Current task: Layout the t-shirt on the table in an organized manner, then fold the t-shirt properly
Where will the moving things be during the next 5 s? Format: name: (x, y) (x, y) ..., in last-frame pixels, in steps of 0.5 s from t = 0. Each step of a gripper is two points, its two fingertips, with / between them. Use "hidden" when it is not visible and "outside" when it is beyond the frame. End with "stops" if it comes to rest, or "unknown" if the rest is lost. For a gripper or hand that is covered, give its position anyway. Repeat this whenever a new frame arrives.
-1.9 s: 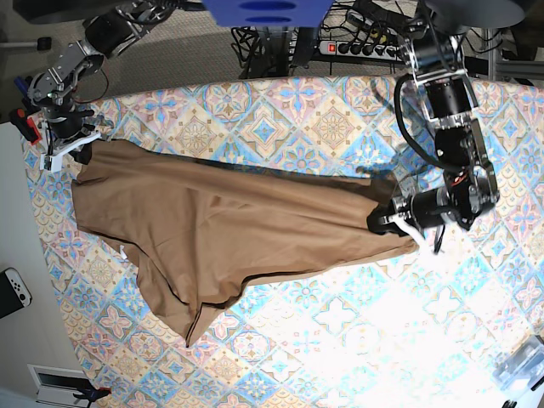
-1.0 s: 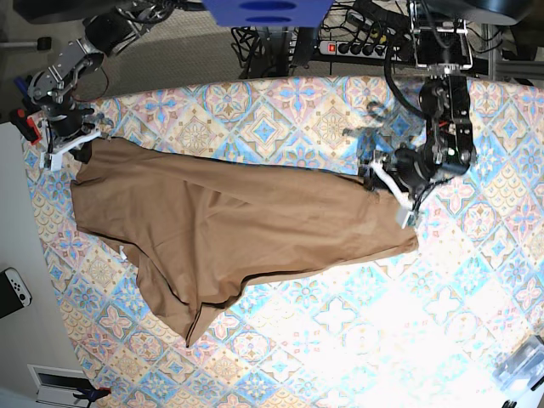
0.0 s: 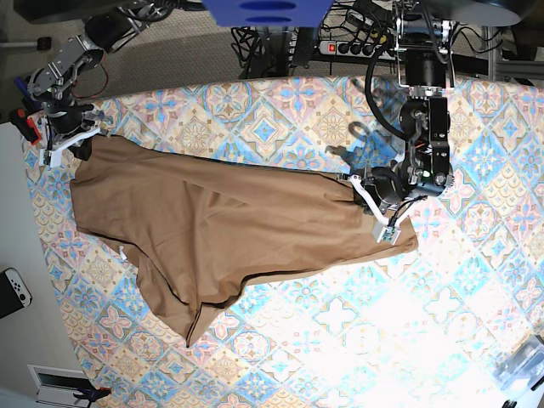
brown t-shirt: (218, 223) (229, 214) (248, 194) (257, 184) (265, 173) stops
robot's left gripper: (361, 205)/(360, 205) (366, 155)/(365, 155) (404, 109)/(403, 108) (420, 110)/(419, 109) (427, 95)/(426, 94) (429, 121)/(421, 112) (465, 108)/(452, 101) (442, 157)/(428, 152) (442, 183)/(428, 179) (447, 182)/(433, 178) (448, 181)/(433, 177)
robot's right gripper: (87, 144)/(86, 143) (87, 144)/(86, 144) (77, 145)/(77, 144) (96, 117)/(95, 117) (103, 120)/(89, 117) (97, 125)/(80, 122) (98, 125)/(80, 122) (97, 125)/(80, 122) (78, 163)/(60, 160) (109, 229)/(92, 226) (111, 253)/(96, 249)

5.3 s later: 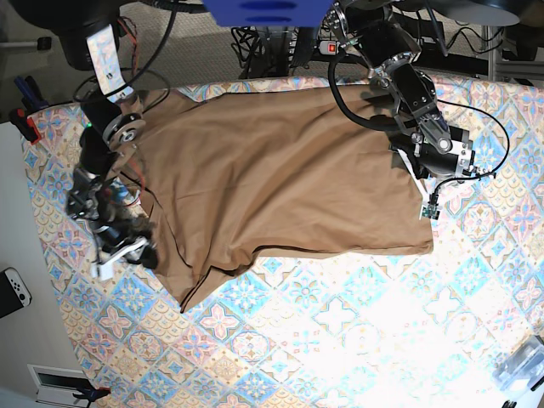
brown t-shirt: (267, 175) (267, 175) (267, 175) (267, 175) (267, 175) (264, 183) (261, 193) (259, 196) (258, 194) (255, 195) (253, 195)
robot's left gripper: (447, 181)/(433, 177) (447, 181)/(433, 177) (447, 181)/(433, 177) (448, 181)/(433, 177) (446, 183)/(432, 179) (446, 183)/(432, 179) (443, 210)/(429, 206) (391, 227)/(379, 223) stops
robot's right gripper: (149, 253)/(136, 249) (151, 254)/(137, 251) (162, 249)/(147, 248) (166, 246)/(165, 246) (166, 248)/(164, 248) (152, 261)/(150, 261) (141, 270)/(140, 270) (140, 272)/(139, 272) (126, 274)/(125, 273) (130, 286)/(107, 280) (82, 312)/(62, 306)

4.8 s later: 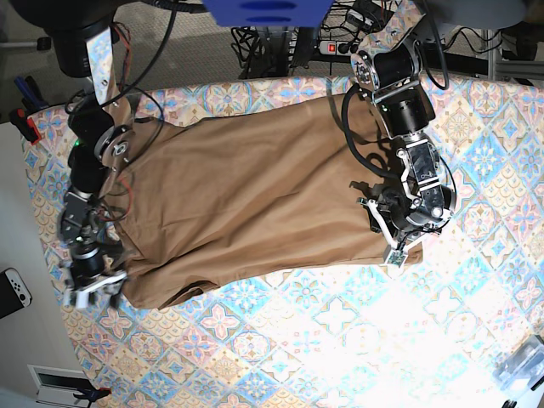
brown t-shirt: (253, 196) (253, 195) (253, 195) (252, 195) (252, 195) (252, 195) (252, 195) (252, 195) (252, 195) (254, 192) (261, 180)
robot's left gripper: (390, 225)/(378, 221) (395, 231)/(383, 227) (399, 231)/(386, 226) (393, 195)/(380, 189) (397, 193)/(384, 186) (398, 191)/(384, 185) (397, 181)/(383, 175) (419, 128)/(395, 121) (419, 109)/(391, 104) (387, 107)/(384, 107) (389, 87)/(387, 87)
robot's right gripper: (116, 294)/(97, 289) (63, 260)/(44, 254) (66, 206)/(45, 201) (75, 138)/(58, 130) (118, 120)/(105, 114) (122, 122)/(110, 116) (129, 133)/(120, 129) (129, 128)/(120, 125) (137, 133)/(127, 130) (137, 133)/(128, 130) (129, 124)/(128, 124)

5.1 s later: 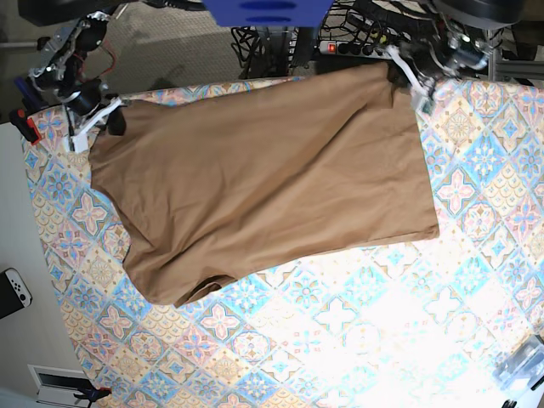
brown t-shirt: (263, 178) (264, 179) (267, 184) (273, 188) (276, 192) (279, 202) (279, 210) stops
robot's left gripper: (396, 90)/(394, 89) (431, 110)/(429, 110) (436, 122)/(434, 122) (438, 122)/(436, 122) (436, 136)/(434, 136) (448, 134)/(446, 133) (439, 152)/(437, 151) (419, 148)/(417, 147) (434, 155)/(432, 154) (431, 161)/(428, 161) (421, 164)/(419, 164)
robot's right gripper: (123, 122)/(122, 121) (123, 125)/(122, 125) (123, 125)/(122, 125) (145, 151)/(144, 151) (134, 169)/(133, 169) (145, 166)/(144, 167) (153, 185)/(152, 185) (159, 180)/(157, 180) (159, 183)/(157, 184) (156, 187)/(155, 187) (167, 186)/(154, 187)

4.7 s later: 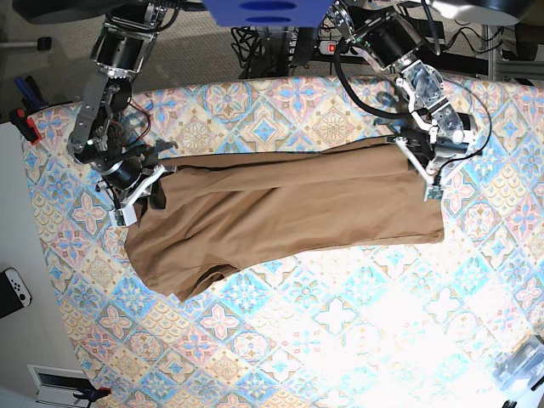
robot's left gripper: (426, 166)/(424, 165) (433, 166)/(406, 161) (455, 173)/(410, 173) (462, 159)/(416, 158) (461, 153)/(416, 152) (463, 152)/(417, 151) (470, 163)/(423, 161) (475, 150)/(435, 152) (443, 164)/(404, 163) (418, 162)/(415, 162) (423, 161)/(420, 161)
robot's right gripper: (158, 193)/(157, 193) (172, 186)/(148, 188) (149, 227)/(121, 230) (144, 187)/(126, 180) (126, 175)/(110, 166) (146, 180)/(129, 173) (146, 177)/(129, 171) (147, 172)/(129, 165) (144, 160)/(136, 157) (140, 158)/(139, 158) (122, 141)/(121, 141)

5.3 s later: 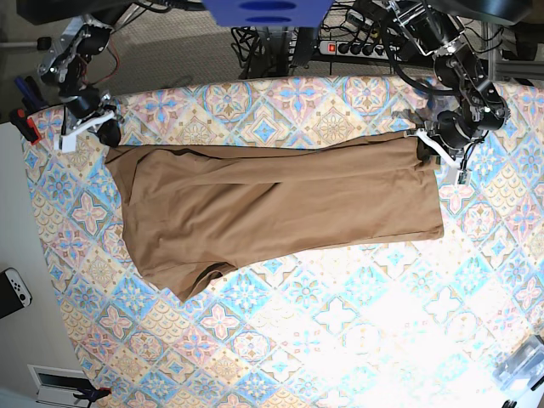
brown t-shirt: (269, 205) (269, 205) (270, 205) (267, 201) (259, 191) (253, 181) (253, 174) stops
robot's left gripper: (422, 159)/(419, 159) (422, 159)/(419, 159) (422, 159)/(419, 159) (422, 159)/(420, 159) (431, 152)/(428, 152) (425, 139)/(422, 138) (421, 129)/(418, 128) (438, 134)/(408, 125) (449, 143)/(416, 137) (453, 146)/(419, 140) (460, 168)/(425, 163)
robot's right gripper: (119, 133)/(119, 133) (121, 148)/(101, 141) (135, 169)/(119, 161) (146, 164)/(145, 164) (135, 149)/(134, 149) (111, 137)/(111, 136) (107, 133)/(106, 133) (113, 137)/(95, 133) (105, 146)/(85, 143) (101, 152)/(81, 150) (96, 160)/(73, 158)

